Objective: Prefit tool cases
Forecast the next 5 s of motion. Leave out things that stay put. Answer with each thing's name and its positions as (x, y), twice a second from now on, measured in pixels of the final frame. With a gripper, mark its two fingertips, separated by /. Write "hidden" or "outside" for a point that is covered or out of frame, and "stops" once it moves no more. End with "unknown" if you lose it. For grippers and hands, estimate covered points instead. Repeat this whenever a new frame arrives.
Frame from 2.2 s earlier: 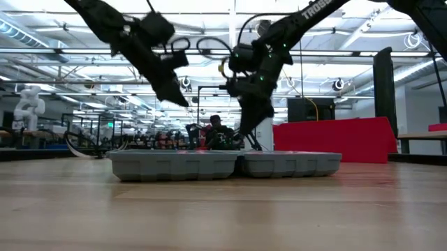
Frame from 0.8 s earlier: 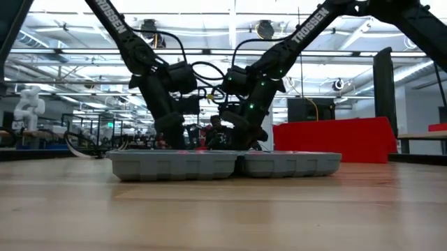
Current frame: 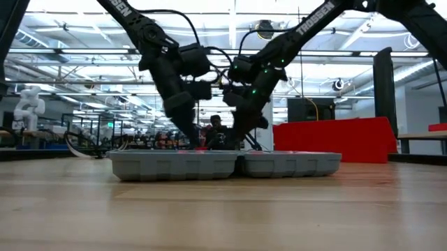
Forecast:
red plastic bin: (335, 141) (335, 141) (335, 141) (335, 141) (335, 141) (335, 141) (346, 140) (365, 139) stops
robot's left gripper: (198, 144)/(198, 143) (202, 157)/(202, 157) (220, 139)/(222, 139) (220, 133)/(221, 135) (224, 139)/(223, 141) (207, 135)/(207, 137) (216, 134)/(217, 134) (226, 152)/(226, 152) (232, 153)/(233, 153) (240, 121)/(241, 120) (222, 109)/(223, 110)
robot's right gripper: (229, 143)/(229, 143) (247, 152)/(247, 152) (252, 146)/(252, 146) (231, 146)/(231, 146) (252, 163)/(252, 163) (270, 135)/(270, 135) (269, 154)/(269, 154) (262, 158)/(262, 158) (248, 157)/(248, 157) (233, 128)/(233, 128) (270, 106)/(270, 106)

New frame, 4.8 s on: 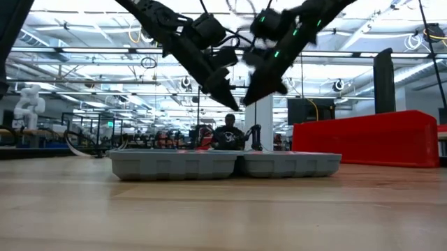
pink tape measure: hidden hidden hidden hidden (280, 142) (250, 130) (220, 118) (203, 114) (204, 124) (206, 133) (199, 144)
robot's left gripper: (237, 108)/(238, 108) (203, 73)/(205, 74) (191, 42)/(193, 42) (188, 58)/(190, 58) (183, 68)/(185, 68) (168, 55)/(171, 57) (161, 37)/(164, 38) stops
robot's right gripper: (242, 107)/(242, 107) (289, 126)/(290, 126) (298, 161)/(300, 158) (295, 171)/(295, 171) (262, 94)/(262, 94) (225, 54)/(225, 54) (193, 63)/(193, 63) (192, 52)/(192, 52) (188, 65)/(188, 65) (185, 89)/(185, 89) (192, 128)/(192, 128)

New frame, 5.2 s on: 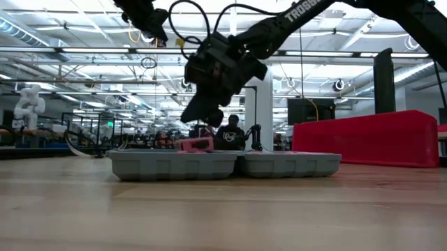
grey plastic tool case: (224, 165) (224, 165) (221, 166) (218, 166) (218, 166) (218, 166) (218, 166) (218, 166) (216, 166) (208, 167) (200, 167)
pink tape measure: (195, 145) (188, 146) (179, 146) (170, 146) (170, 146) (170, 146) (169, 146) (166, 147) (162, 147) (150, 147) (139, 146)
robot's left gripper: (163, 39)/(166, 40) (161, 41)/(164, 42) (161, 42)/(164, 43) (160, 45)/(163, 46) (166, 77)/(167, 76) (197, 122)/(192, 124) (183, 134)/(178, 135) (174, 143)/(168, 144) (170, 152)/(164, 153) (143, 125)/(137, 124) (105, 112)/(99, 109)
robot's right gripper: (182, 119)/(182, 120) (215, 132)/(217, 136) (212, 140)/(212, 140) (189, 141)/(189, 141) (218, 139)/(218, 139) (293, 101)/(293, 101) (262, 104)/(262, 104) (203, 122)/(203, 122) (182, 143)/(182, 143) (174, 135)/(174, 135) (169, 139)/(169, 139)

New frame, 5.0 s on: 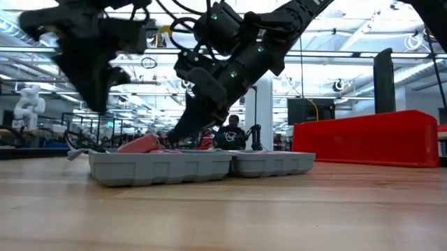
pink tape measure: (139, 146) (138, 147) (135, 148) (131, 149) (129, 149) (128, 149) (126, 153) stops
robot's left gripper: (105, 112)/(99, 109) (74, 141)/(66, 140) (93, 147)/(87, 147) (105, 154)/(99, 154) (113, 120)/(108, 120) (132, 80)/(129, 79) (134, 81)/(131, 80) (134, 79)/(131, 79) (95, 106)/(93, 107) (96, 146)/(92, 149) (122, 135)/(119, 137)
robot's right gripper: (169, 139)/(169, 139) (154, 132)/(154, 132) (165, 135)/(165, 135) (147, 134)/(147, 134) (138, 119)/(138, 119) (122, 133)/(122, 133) (119, 155)/(119, 155) (122, 133)/(122, 133) (200, 118)/(200, 118) (210, 138)/(210, 138) (205, 135)/(205, 135)

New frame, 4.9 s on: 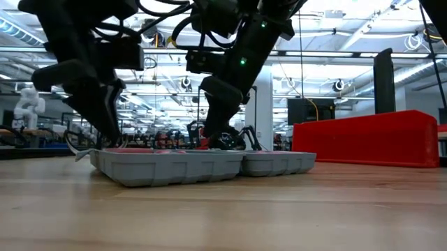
grey plastic tool case: (201, 167) (201, 167) (201, 167) (201, 167) (201, 167) (199, 166) (198, 165) (212, 163) (212, 163) (210, 163) (200, 163)
pink tape measure: (129, 153) (129, 153) (129, 153) (129, 153) (130, 153) (135, 153) (141, 153) (159, 152) (159, 152) (157, 152) (149, 152)
robot's left gripper: (117, 137)/(114, 138) (148, 124)/(146, 124) (72, 115)/(66, 110) (84, 145)/(80, 145) (133, 134)/(132, 136) (78, 127)/(74, 124) (105, 157)/(102, 158) (128, 148)/(127, 150) (142, 127)/(142, 129) (152, 86)/(153, 86) (152, 83)/(153, 82)
robot's right gripper: (205, 135)/(205, 135) (206, 134)/(206, 134) (282, 117)/(282, 117) (308, 168)/(308, 168) (298, 170)/(298, 170) (301, 163)/(301, 163) (295, 162)/(295, 162) (297, 128)/(297, 128) (248, 137)/(248, 137) (241, 152)/(241, 152) (241, 173)/(241, 173)

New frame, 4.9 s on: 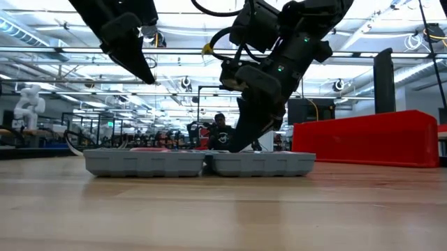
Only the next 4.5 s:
grey plastic tool case: (200, 163) (200, 163) (231, 164) (239, 164) (230, 164) (229, 165) stops
pink tape measure: (149, 152) (149, 152) (170, 153) (176, 153) (171, 153) (168, 153) stops
robot's left gripper: (152, 83)/(153, 82) (153, 82)/(154, 81) (154, 75)/(155, 75) stops
robot's right gripper: (241, 173)/(241, 173) (240, 178)/(240, 178) (251, 125)/(251, 125) (279, 158)/(279, 158) (291, 179)/(291, 179) (272, 143)/(272, 143) (272, 147)/(272, 147) (282, 179)/(282, 179) (274, 157)/(274, 157) (286, 128)/(286, 128)

